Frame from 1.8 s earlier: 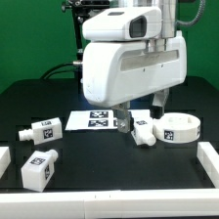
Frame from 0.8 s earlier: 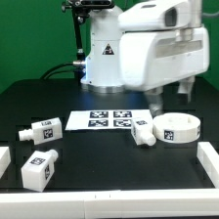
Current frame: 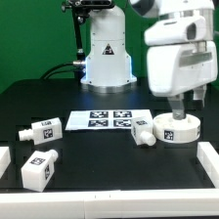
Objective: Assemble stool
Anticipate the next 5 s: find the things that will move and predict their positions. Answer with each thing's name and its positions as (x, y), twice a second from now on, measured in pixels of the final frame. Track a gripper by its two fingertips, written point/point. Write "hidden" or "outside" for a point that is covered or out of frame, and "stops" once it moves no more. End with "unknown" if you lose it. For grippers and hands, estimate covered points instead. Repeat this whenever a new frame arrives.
round white stool seat: (177, 128) (177, 128) (177, 128) (177, 128) (174, 131) (171, 125) (168, 120) (167, 121) (161, 136) (166, 147) (176, 161)
white stool leg: (142, 131) (142, 131) (142, 131) (142, 131) (142, 131) (138, 131) (134, 131) stops
gripper: (183, 117)/(197, 110) (185, 119)/(196, 112) (172, 121)/(185, 113) (171, 134)/(178, 123) (163, 145)/(170, 133) (165, 141)/(168, 137) (158, 126)/(158, 125) (155, 127)/(156, 127) (138, 142)/(139, 141) (143, 156)/(145, 156) (148, 163)/(149, 162)

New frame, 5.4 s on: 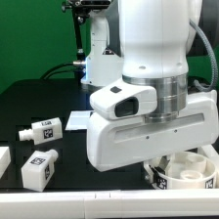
white stool leg: (134, 131) (134, 131) (134, 131) (134, 131) (134, 131) (134, 131) (134, 131) (134, 131) (134, 131) (143, 124) (146, 124)
gripper: (154, 179)/(156, 178) (154, 183)/(155, 182) (154, 187)/(156, 186) (140, 186)/(169, 179) (127, 144)/(166, 136) (124, 142)/(161, 135) (126, 129)/(160, 124) (119, 132)/(150, 128) (121, 136)/(148, 132) (137, 130)/(151, 127) (142, 128)/(152, 122)

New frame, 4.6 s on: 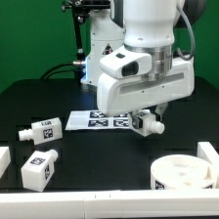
white stool leg: (145, 123) (146, 124) (147, 126) (147, 128) (143, 131) (137, 134) stops
gripper: (140, 127)/(153, 123) (146, 128)/(154, 122) (152, 128)/(153, 121) (160, 129)/(152, 122) (157, 130)/(145, 124) (152, 131)/(133, 125) (151, 125)/(126, 113) (147, 127)/(127, 113) (128, 126)/(131, 110) (124, 125)/(140, 113) (116, 126)/(149, 122)

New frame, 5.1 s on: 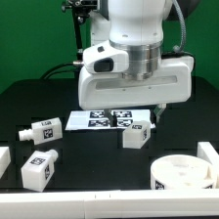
white stool leg: (137, 134) (137, 134) (137, 134) (137, 134) (137, 134) (137, 134) (140, 131) (144, 120) (150, 112) (156, 114) (170, 115)
gripper: (116, 126)/(150, 122) (116, 129)/(148, 132) (119, 125)/(149, 129) (118, 126)/(149, 128) (117, 132)/(148, 134) (122, 133)/(151, 136) (129, 134)/(143, 135) (138, 113)/(155, 112) (146, 106)/(165, 103) (145, 111)/(166, 107) (167, 108)/(190, 103)

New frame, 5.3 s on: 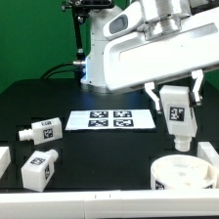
white stool leg: (179, 116) (184, 129) (188, 141) (182, 152) (183, 154) stops
gripper: (167, 110)/(190, 105) (167, 127)/(190, 123) (176, 136)/(199, 132) (172, 147)/(195, 143) (173, 153)/(195, 149) (174, 154)/(197, 150) (162, 133)/(204, 124) (166, 129)/(212, 119) (173, 130)/(217, 119) (175, 134)/(208, 121) (183, 146)/(200, 130)

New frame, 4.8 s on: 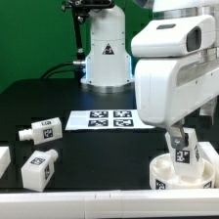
white stool leg: (185, 155) (185, 155) (188, 155) (193, 156) (203, 156) (203, 157) (207, 158) (209, 158) stops
gripper: (182, 145)/(204, 129) (178, 160)/(196, 141) (184, 157)/(197, 146) (183, 155)/(204, 150) (191, 154)/(215, 152) (194, 151)/(212, 156) (185, 144)/(217, 149) (185, 136)/outside (197, 138)/outside (205, 142)/outside (216, 158)/(213, 139)

